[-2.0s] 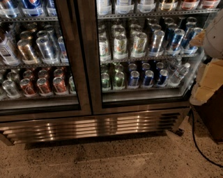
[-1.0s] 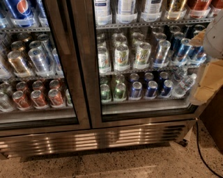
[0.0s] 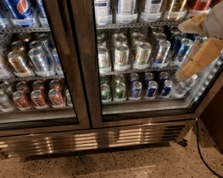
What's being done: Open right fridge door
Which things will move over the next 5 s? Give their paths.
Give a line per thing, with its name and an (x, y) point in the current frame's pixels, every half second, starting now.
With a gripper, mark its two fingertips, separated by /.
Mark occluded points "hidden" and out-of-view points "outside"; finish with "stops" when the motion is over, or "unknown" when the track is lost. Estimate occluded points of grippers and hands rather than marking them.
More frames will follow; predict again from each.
robot gripper: (177, 77)/(179, 27) (165, 65)/(166, 22) (158, 59)/(157, 22) (146, 51)/(147, 25) (133, 37)/(134, 29) (125, 27)/(126, 24) (118, 22)/(119, 20) (111, 18)/(112, 16) (100, 14)/(100, 11) (87, 18)/(94, 6) (81, 22)/(93, 5)

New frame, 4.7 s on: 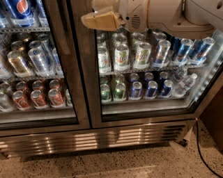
robot gripper: (82, 20)/(92, 4) (81, 22)/(93, 5) (80, 25)/(94, 6) (80, 27)/(95, 7) (79, 28)/(94, 9) (75, 29)/(90, 10) (72, 29)/(86, 10) (68, 29)/(81, 11) (63, 29)/(77, 11) (60, 30)/(73, 12) (61, 26)/(72, 13)

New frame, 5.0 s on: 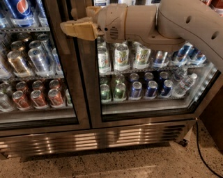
robot gripper: (61, 26)/(72, 13) (64, 23)/(69, 17) (66, 22)/(68, 18) (65, 24)/(71, 18) (65, 33)/(77, 17) (65, 42)/(83, 15) (69, 46)/(93, 13) (73, 47)/(102, 9) (72, 45)/(102, 10) (70, 42)/(99, 12) (75, 36)/(94, 17)

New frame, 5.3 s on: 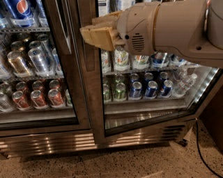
steel-framed glass fridge door: (151, 65) (151, 65) (152, 65) (152, 64) (152, 59) (152, 58) (152, 57) (152, 57) (152, 57) (154, 59) (156, 61)
robot gripper: (81, 31)/(90, 22) (81, 32)/(91, 23) (83, 34)/(92, 25) (86, 34)/(96, 25) (93, 29)/(105, 21) (95, 28)/(107, 21) (97, 27)/(109, 20) (95, 28)/(110, 18) (87, 36)/(110, 17) (97, 39)/(120, 20) (107, 42)/(130, 23)

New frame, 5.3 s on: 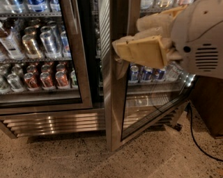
steel-framed glass fridge door: (158, 62) (158, 62) (158, 62) (158, 63) (160, 64) (162, 65) stops
robot gripper: (113, 44)/(137, 24) (113, 44)/(137, 24) (113, 44)/(137, 24) (114, 44)/(136, 25) (117, 41)/(131, 28) (120, 39)/(127, 31) (121, 38)/(126, 32) (121, 38)/(126, 32) (121, 38)/(126, 32) (103, 55)/(130, 28) (102, 56)/(131, 28)

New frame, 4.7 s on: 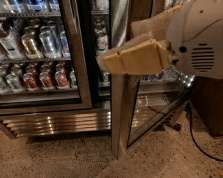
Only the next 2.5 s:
steel-framed glass fridge door: (162, 65) (163, 65) (163, 65) (164, 65) (168, 66) (173, 66)
robot gripper: (97, 60)/(132, 27) (104, 54)/(131, 28) (110, 48)/(131, 30) (122, 34)/(126, 29) (123, 36)/(126, 31) (122, 37)/(125, 32)

